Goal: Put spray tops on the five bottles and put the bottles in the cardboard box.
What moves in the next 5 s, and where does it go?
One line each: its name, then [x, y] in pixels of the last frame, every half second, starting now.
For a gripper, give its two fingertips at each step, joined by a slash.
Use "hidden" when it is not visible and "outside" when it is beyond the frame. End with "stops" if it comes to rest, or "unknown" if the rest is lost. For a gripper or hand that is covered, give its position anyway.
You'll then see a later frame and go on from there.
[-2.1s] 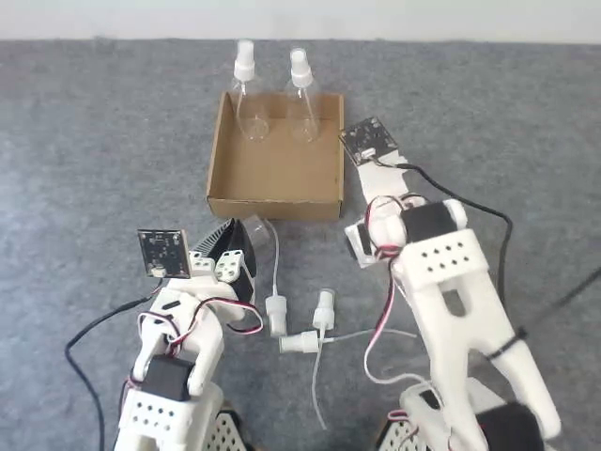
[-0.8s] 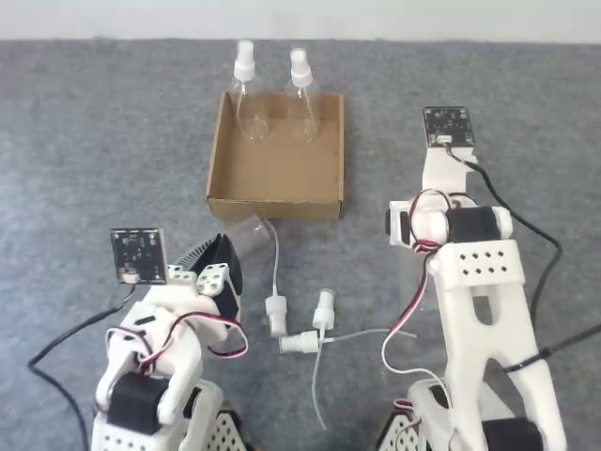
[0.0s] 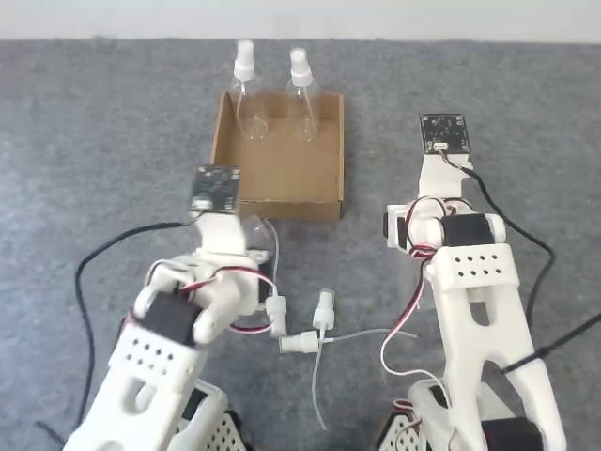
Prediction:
white spray top with tube: [322, 329] [322, 329] [322, 329] [322, 329] [311, 323] [307, 312] [295, 293] [286, 281] [278, 271] [268, 259] [251, 245]
clear plastic bottle: [433, 276] [441, 274] [445, 273] [445, 273] [445, 273] [445, 273] [445, 273] [445, 273] [445, 273] [445, 273] hidden
white spray top with tube: [317, 340] [317, 340] [317, 340] [317, 340] [304, 339] stops
left gripper: [231, 243]/[244, 244] [268, 265]/[289, 270] [300, 291]/[325, 299] [309, 302]/[335, 309] [308, 300]/[327, 306] [303, 288]/[322, 293] [288, 267]/[307, 271] [276, 253]/[297, 256] [266, 240]/[288, 243] [254, 229]/[278, 230] [237, 221]/[262, 220]
right gripper: [413, 265]/[451, 263] [426, 260]/[460, 262] [430, 259]/[462, 262] [430, 259]/[462, 262] [430, 259]/[462, 262] [430, 259]/[462, 262] [430, 259]/[462, 262] [430, 259]/[462, 262] [430, 259]/[462, 262] [429, 256]/[461, 259] [421, 240]/[456, 241]

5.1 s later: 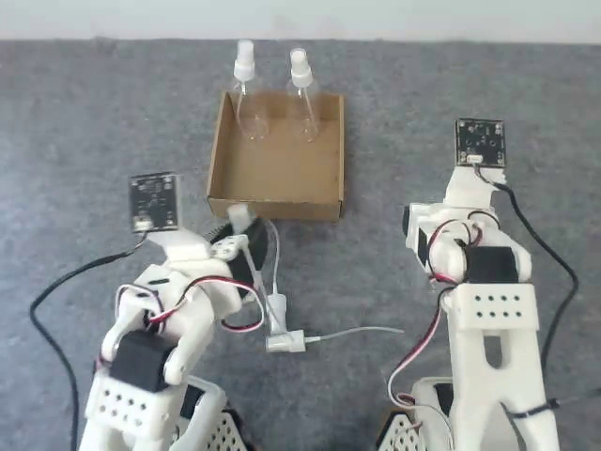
white spray top with tube: [248, 242] [236, 236] [224, 228] [212, 211] [184, 187] [166, 174] [161, 171] [167, 171] [176, 176] [192, 183] [207, 188]
clear plastic bottle: hidden hidden [414, 256] [400, 256] [387, 248] [367, 235] [343, 243] [329, 254] [323, 260] stops
left gripper: [234, 220]/[259, 218] [215, 221]/[245, 213] [199, 217]/[231, 208] [183, 200]/[217, 189] [147, 181]/[185, 159] [126, 175]/[168, 148] [122, 175]/[163, 146] [128, 173]/[169, 145] [138, 174]/[178, 150] [157, 175]/[196, 156] [173, 176]/[213, 162]
right gripper: [420, 237]/[454, 238] [393, 228]/[431, 225] [378, 221]/[418, 216] [361, 223]/[400, 215] [347, 217]/[386, 206] [324, 206]/[363, 191] [302, 220]/[337, 198] [291, 234]/[321, 208] [287, 241]/[315, 213] [282, 241]/[309, 212] [282, 241]/[309, 212]

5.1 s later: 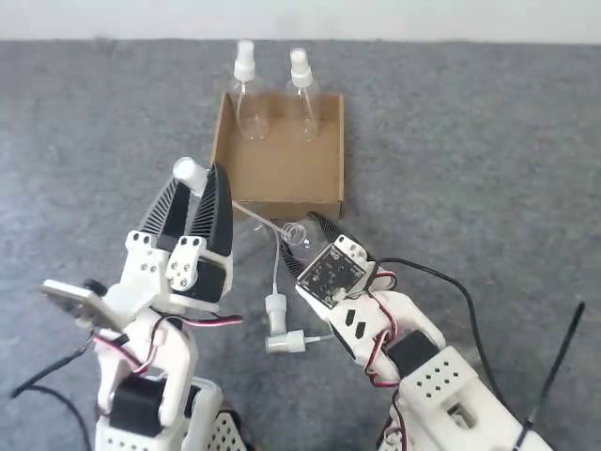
white spray top with tube: [210, 189] [254, 204] [274, 215] [295, 230] [300, 234] [302, 237] [309, 237] stops
clear plastic bottle: [319, 260] [319, 260] [319, 260] [321, 261] [326, 264] [331, 267] [338, 263] stops
left gripper: [177, 177]/[217, 163] [224, 185]/[263, 179] [249, 194]/[285, 193] [273, 205]/[307, 211] [282, 208]/[313, 216] [284, 210]/[317, 219] [281, 219]/[324, 231] [269, 217]/[318, 230] [252, 205]/[301, 216] [262, 208]/[294, 215] [278, 213]/[290, 218]
right gripper: [282, 241]/[309, 212] [282, 241]/[308, 212] [282, 241]/[309, 212] [285, 241]/[312, 213] [290, 244]/[316, 215] [293, 247]/[319, 219] [294, 244]/[325, 216] stops

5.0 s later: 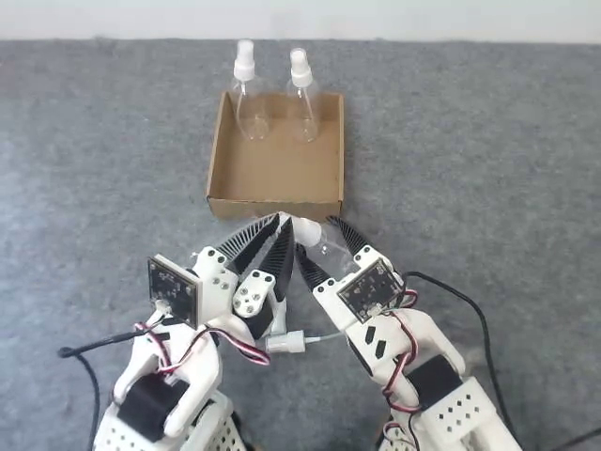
white spray top with tube: [311, 236] [308, 241] [306, 246] [308, 243] [311, 241] [311, 229] [310, 208] [297, 165] [278, 139] [261, 120] [246, 106]
clear plastic bottle: [340, 262] [336, 266] [332, 269] [334, 267] [336, 266] [336, 256] [333, 237] [317, 197] [299, 170] [279, 151] [262, 136]
left gripper: [278, 213]/[290, 218] [280, 215]/[293, 222] [281, 218]/[295, 226] [278, 217]/[292, 225] [238, 199]/[254, 206] [165, 186]/[181, 186] [102, 176]/[117, 170] stops
right gripper: [296, 244]/[327, 217] [292, 249]/[322, 220] [289, 254]/[317, 224] [292, 250]/[322, 222] [295, 247]/[325, 221] [295, 237]/[327, 210] [293, 218]/[327, 191] [280, 177]/[316, 154] [260, 148]/[295, 126] [244, 130]/[278, 108] [230, 116]/[262, 93]

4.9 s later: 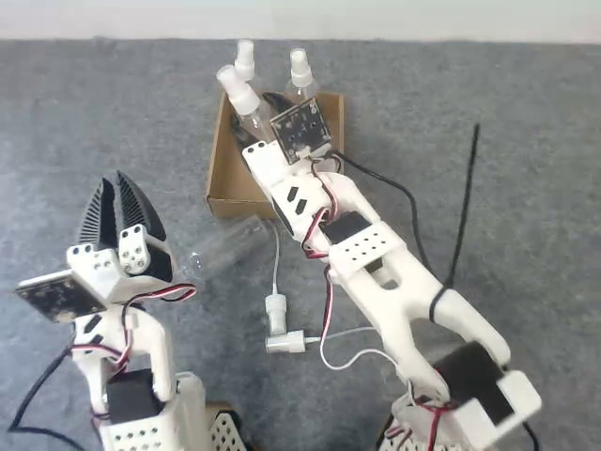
white spray top with tube: [247, 105] [241, 108] [234, 110] [233, 113] [234, 117] [237, 116] [241, 114] stops
clear plastic bottle: [264, 135] [256, 138] [248, 140] stops
right gripper: [232, 116]/[264, 93] [224, 114]/[254, 95] [217, 112]/[245, 97] [216, 115]/[244, 101] [217, 119]/[245, 105] [219, 119]/[249, 105] [221, 120]/[256, 106] [221, 129]/[263, 115] [224, 134]/[265, 120] [225, 139]/[266, 125] [228, 147]/[267, 132]

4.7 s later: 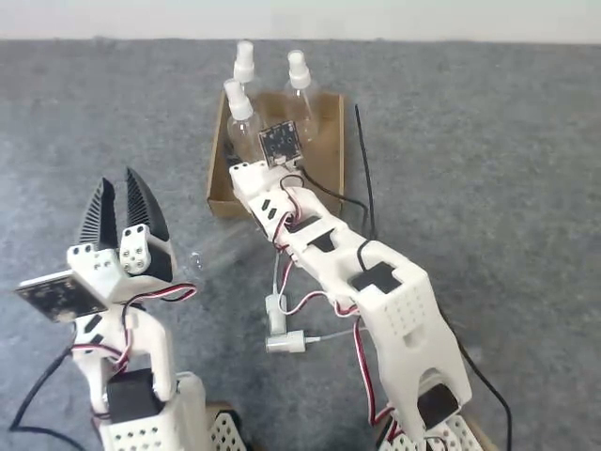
left gripper: [103, 178]/[128, 167] [103, 178]/[128, 167] [100, 179]/[124, 169] [79, 192]/[101, 180] [62, 213]/[82, 198] [69, 220]/[90, 206] stops
right gripper: [225, 141]/[266, 127] [230, 152]/[268, 136] [239, 163]/[272, 148] [254, 178]/[282, 163] [273, 204]/[302, 187] [311, 230]/[342, 215] [367, 246]/[402, 236] [408, 277]/[445, 275] [425, 315]/[463, 318] [427, 323]/[465, 329] [430, 327]/[467, 334]

